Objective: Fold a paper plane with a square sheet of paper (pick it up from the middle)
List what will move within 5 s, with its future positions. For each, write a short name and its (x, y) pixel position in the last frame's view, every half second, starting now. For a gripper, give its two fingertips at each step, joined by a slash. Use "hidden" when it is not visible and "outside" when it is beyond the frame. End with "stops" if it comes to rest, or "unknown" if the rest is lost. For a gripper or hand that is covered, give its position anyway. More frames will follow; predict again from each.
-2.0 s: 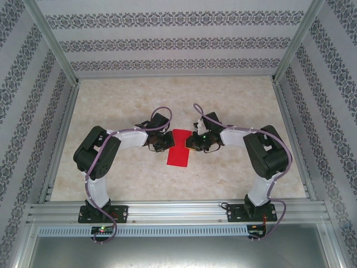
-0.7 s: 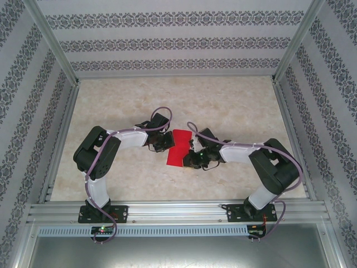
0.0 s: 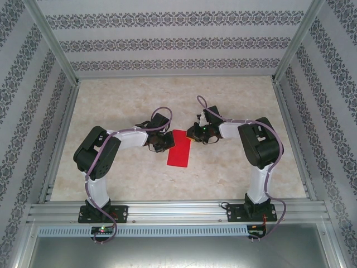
robot's left gripper: (173, 147)/(173, 146) (172, 148)/(172, 148) (160, 139)/(165, 137) (163, 148)/(169, 145) (164, 147)/(171, 144) (165, 149)/(172, 146) (167, 151)/(174, 148) (170, 150)/(175, 147) (170, 149)/(176, 146) (173, 142)/(178, 139) (175, 144)/(177, 143)
robot's right gripper: (186, 136)/(187, 137) (185, 127)/(187, 128) (184, 139)/(187, 140) (187, 151)/(191, 152) stops

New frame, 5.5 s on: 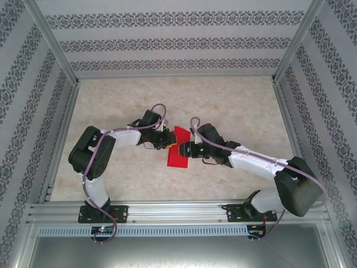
red folded paper: (180, 147) (180, 147) (180, 147) (180, 147) (180, 147) (179, 149) (178, 149) (178, 149) (177, 148) (175, 147) (169, 135)
robot's left gripper: (175, 144)/(177, 143) (176, 144)/(177, 143) (176, 144)/(177, 143) (176, 143)/(177, 142) (174, 142)/(177, 139) (163, 143)/(169, 141) (165, 154)/(170, 153) (170, 157)/(172, 156) (166, 155)/(169, 154) (150, 150)/(153, 149) (148, 149)/(151, 148)
robot's right gripper: (180, 150)/(188, 150) (171, 165)/(180, 159) (169, 165)/(176, 158) (173, 162)/(175, 160) (175, 159)/(175, 159) (179, 157)/(179, 157) (180, 156)/(180, 156) (186, 157)/(186, 157) (184, 159)/(184, 159) (168, 152)/(168, 152) (164, 141)/(164, 141)

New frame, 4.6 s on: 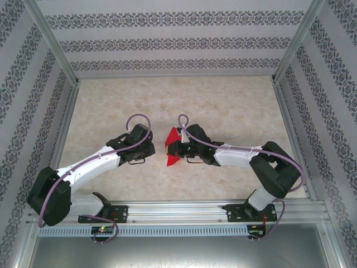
red folded paper: (174, 146) (168, 132) (162, 129) (163, 146) (163, 146) stops
robot's left gripper: (149, 150)/(152, 149) (147, 148)/(149, 147) (141, 145)/(144, 144) (143, 149)/(146, 148) (153, 155)/(154, 155) stops
robot's right gripper: (167, 150)/(167, 150) (163, 133)/(163, 133) (170, 130)/(170, 130) (163, 147)/(163, 147) (160, 149)/(160, 149) (161, 151)/(161, 151) (167, 153)/(167, 153) (170, 155)/(170, 155) (171, 152)/(171, 152) stops

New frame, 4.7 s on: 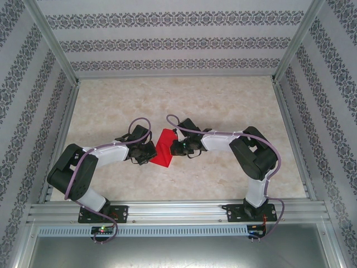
robot's left gripper: (154, 156)/(155, 156) (154, 156)/(155, 156) (154, 156)/(155, 156) (154, 156)/(155, 156) (154, 156)/(155, 156) (154, 156)/(155, 156) (154, 156)/(155, 156) (154, 156)/(155, 156) (154, 156)/(154, 156) (156, 148)/(157, 148) (165, 146)/(165, 146)

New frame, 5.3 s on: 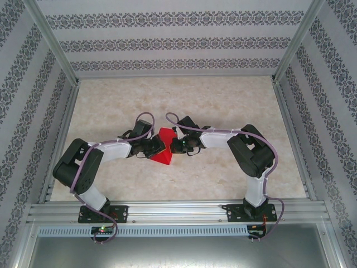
robot's right gripper: (172, 151)/(172, 151) (172, 151)/(172, 151) (172, 144)/(175, 144) (164, 160)/(164, 160) (166, 163)/(166, 163) (166, 162)/(166, 162) (163, 162)/(164, 162) (168, 166)/(168, 166) (161, 157)/(162, 157) (165, 162)/(166, 163) (166, 163)/(166, 163)

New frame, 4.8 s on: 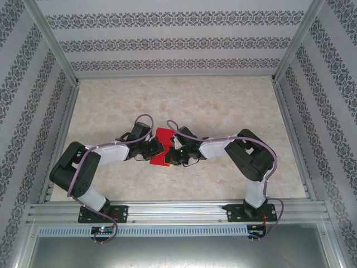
robot's left gripper: (163, 151)/(164, 150) (163, 153)/(164, 153) (160, 150)/(160, 149) (155, 147)/(155, 146) (151, 140)/(151, 140) (162, 143)/(162, 143) (161, 148)/(161, 148) stops
robot's right gripper: (166, 163)/(166, 163) (166, 163)/(166, 163) (167, 162)/(167, 162) (167, 162)/(167, 162) (167, 163)/(167, 163) (168, 163)/(168, 163) (168, 163)/(168, 163) (160, 155)/(160, 155) (163, 157)/(164, 158) (170, 163)/(171, 164) (174, 159)/(178, 161)

